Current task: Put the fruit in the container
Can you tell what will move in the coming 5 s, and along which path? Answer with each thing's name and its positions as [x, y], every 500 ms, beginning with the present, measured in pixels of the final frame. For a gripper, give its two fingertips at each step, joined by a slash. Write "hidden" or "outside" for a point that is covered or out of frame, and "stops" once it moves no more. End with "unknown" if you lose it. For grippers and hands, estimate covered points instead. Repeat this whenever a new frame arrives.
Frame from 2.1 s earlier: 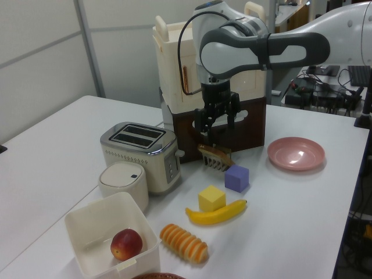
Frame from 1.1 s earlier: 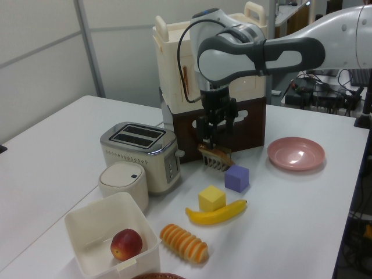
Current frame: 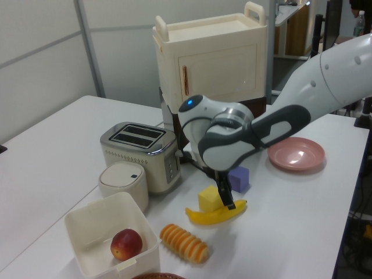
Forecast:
yellow banana: [216, 214] [216, 214] [216, 214] [216, 214] [214, 210] [210, 210] [195, 200] [173, 180] [174, 221] [187, 222] [195, 219]
gripper: [229, 188]/[232, 208] [224, 187]/[231, 208] [222, 195]/[231, 216] [224, 205]/[234, 226] [221, 196]/[226, 215] [219, 207]/[222, 217] [210, 200]/[211, 210] [181, 179]/[178, 189] [149, 202]/[139, 212] [137, 220]/[119, 235] [146, 192]/[127, 206]

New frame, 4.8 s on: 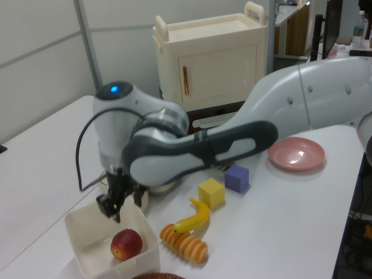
yellow banana: [195, 219] [195, 219] [195, 219] [195, 219] [197, 219] [194, 215] [190, 201] [178, 184] [148, 194] [121, 206] [114, 235]
gripper: [137, 207]/[117, 221] [187, 165]/[168, 180] [206, 176]/[207, 194] [198, 197]/[206, 215] [197, 210]/[205, 225] [197, 219]/[202, 228] [196, 196]/[200, 204] [181, 181]/[182, 189] [148, 189]/[143, 198] [120, 199]/[111, 205] [126, 198]/[98, 216]

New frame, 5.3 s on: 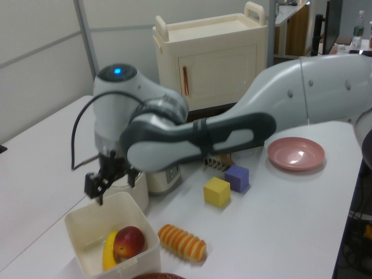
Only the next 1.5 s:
gripper: [129, 187]/[100, 203] [179, 156]/[152, 173] [215, 130]/[194, 146] [229, 123]/[210, 137]

